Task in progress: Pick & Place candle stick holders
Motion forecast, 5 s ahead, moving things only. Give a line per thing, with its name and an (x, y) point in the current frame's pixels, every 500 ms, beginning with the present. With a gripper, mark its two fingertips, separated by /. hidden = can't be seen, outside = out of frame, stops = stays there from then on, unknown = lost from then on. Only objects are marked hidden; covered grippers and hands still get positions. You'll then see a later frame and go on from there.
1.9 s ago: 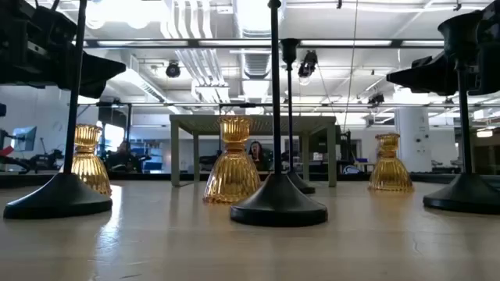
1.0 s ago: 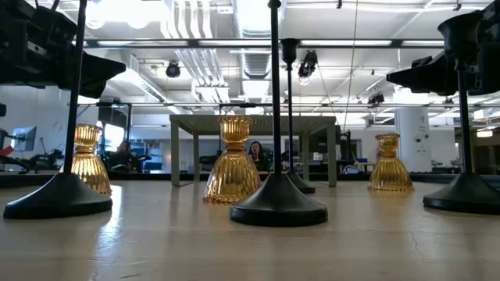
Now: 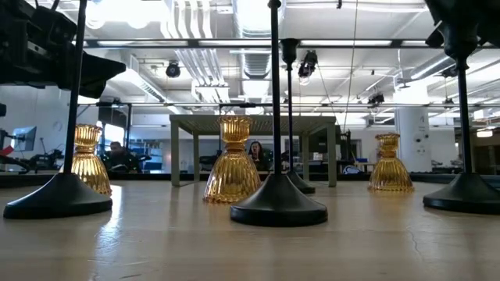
black metal candlestick holder: (291, 116) (291, 116) (291, 116) (291, 116) (291, 116) (292, 104) (294, 55) (289, 66) (284, 77) (284, 81) (287, 82)
robot's left gripper: (122, 77)/(121, 77) (122, 77)/(121, 77) (123, 74)/(122, 73) (123, 68)/(123, 67) (124, 60)/(123, 59) (123, 50)/(122, 49) (123, 41)/(122, 40) (126, 43)/(125, 42) (127, 46)/(127, 46) (128, 50)/(127, 49) (128, 52)/(127, 51)
robot's right gripper: outside (379, 16)/(378, 19) (338, 40)/(337, 43) (318, 83)/(316, 87) (294, 80)/(292, 86) (281, 84)/(281, 85) (285, 3)/(285, 3) (270, 23)/(270, 23) (276, 60)/(276, 60) (276, 61)/(276, 61) (280, 67)/(280, 67)

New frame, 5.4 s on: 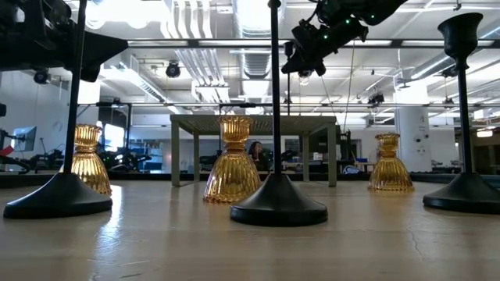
robot's left gripper: (128, 52)/(127, 52) (128, 53)/(127, 52) (128, 53)/(127, 52) (128, 53)/(127, 52) (128, 53)/(127, 53) (128, 53)/(127, 53) (128, 52)/(127, 52) (85, 43)/(83, 42) (88, 58)/(86, 57) (95, 67)/(74, 53) (100, 47)/(71, 29)
robot's right gripper: (283, 71)/(283, 71) (288, 66)/(288, 66) (287, 72)/(287, 72) (286, 71)/(287, 72) (290, 70)/(293, 74) (315, 59)/(318, 64) (348, 41)/(348, 48) (356, 14)/(353, 20) outside/(340, 4) stops

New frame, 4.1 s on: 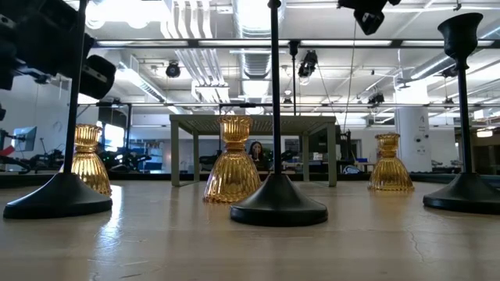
black metal candlestick holder: (72, 97) (72, 97) (72, 97) (72, 97) (109, 86) (145, 75) (194, 37) (223, 32) (242, 56) (247, 69) (248, 80)
robot's left gripper: (91, 56)/(87, 53) (96, 61)/(72, 45) (102, 47)/(72, 28) (98, 30)/(64, 9) (74, 6)/(69, 3) outside outside outside (242, 38)/(243, 37) (246, 56)/(247, 55) (247, 63)/(247, 62)
robot's right gripper: outside/(340, 2) outside outside/(341, 0) outside/(341, 0) outside/(341, 0) (349, 22)/(348, 26) (362, 41)/(361, 43) (364, 51)/(363, 53) stops

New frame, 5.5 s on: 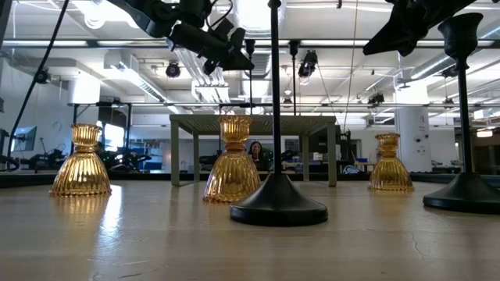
robot's left gripper: (248, 67)/(249, 66) (248, 68)/(249, 67) (247, 68)/(250, 67) (239, 66)/(244, 63) (207, 54)/(209, 50) (161, 21)/(156, 7) (44, 6)/outside outside outside outside outside
robot's right gripper: (364, 51)/(363, 53) (364, 51)/(363, 53) (364, 51)/(363, 53) (364, 51)/(363, 53) (364, 51)/(363, 53) (364, 51)/(363, 53) (364, 51)/(363, 53) (363, 51)/(364, 53) (360, 44)/(360, 47) (358, 41)/(358, 44) (355, 36)/(355, 39)

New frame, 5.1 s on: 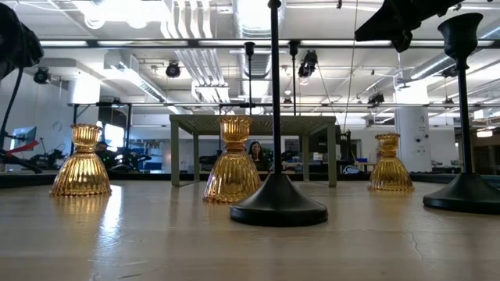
black metal candlestick holder: hidden hidden hidden hidden (148, 7) (176, 20) (201, 44) (208, 80) stops
robot's left gripper: outside outside outside outside outside outside (201, 18)/(202, 18) (207, 59)/(207, 59) (207, 62)/(208, 62) stops
robot's right gripper: (355, 36)/(355, 39) (355, 36)/(355, 39) (355, 36)/(355, 38) (355, 35)/(355, 38) (351, 26)/(351, 29) (351, 27)/(351, 30) (352, 31)/(352, 34) (353, 34)/(354, 37) stops

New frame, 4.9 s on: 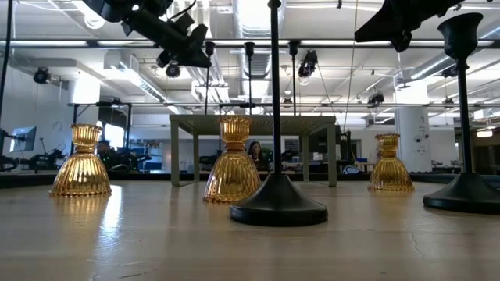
robot's left gripper: (205, 65)/(208, 64) (205, 64)/(208, 63) (196, 65)/(202, 62) (166, 51)/(171, 46) (163, 42)/(159, 28) outside (145, 17)/outside (159, 22)/outside (161, 1)/outside (159, 19)/(138, 4) (161, 27)/(151, 19)
robot's right gripper: (355, 37)/(355, 40) (355, 37)/(355, 40) (355, 37)/(355, 39) (355, 37)/(355, 40) (356, 34)/(355, 37) (356, 34)/(356, 37) (356, 34)/(355, 37) (356, 34)/(355, 37) (368, 39)/(367, 42) (380, 20)/(380, 20) outside

